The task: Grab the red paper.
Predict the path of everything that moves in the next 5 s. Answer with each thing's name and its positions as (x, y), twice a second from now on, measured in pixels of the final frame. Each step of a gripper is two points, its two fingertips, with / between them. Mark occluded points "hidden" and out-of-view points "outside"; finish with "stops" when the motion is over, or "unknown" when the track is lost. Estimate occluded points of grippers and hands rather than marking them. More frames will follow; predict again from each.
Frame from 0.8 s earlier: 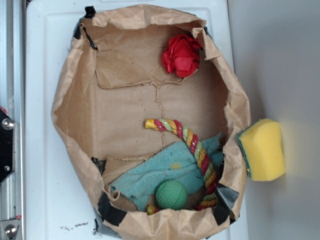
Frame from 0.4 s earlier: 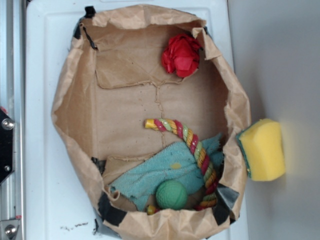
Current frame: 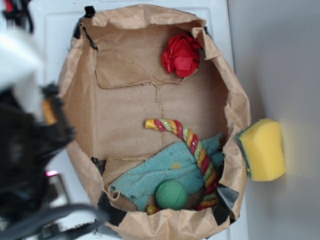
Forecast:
crumpled red paper: (181, 56) (181, 56) (181, 56) (181, 56) (181, 56) (181, 56) hidden hidden (167, 76) (157, 91) (147, 106)
yellow and green sponge: (262, 149) (262, 149) (262, 149) (262, 149) (262, 149) (262, 147) (261, 140) (260, 138) (259, 143) stops
black robot gripper: (60, 114)/(62, 190) (139, 79)/(144, 144) (155, 64)/(161, 121) (168, 62)/(176, 114) (180, 56)/(190, 104) (181, 45)/(193, 87) (182, 42)/(193, 78) (183, 45)/(191, 71) (172, 56)/(179, 85) (155, 76)/(162, 109) (143, 92)/(151, 126)

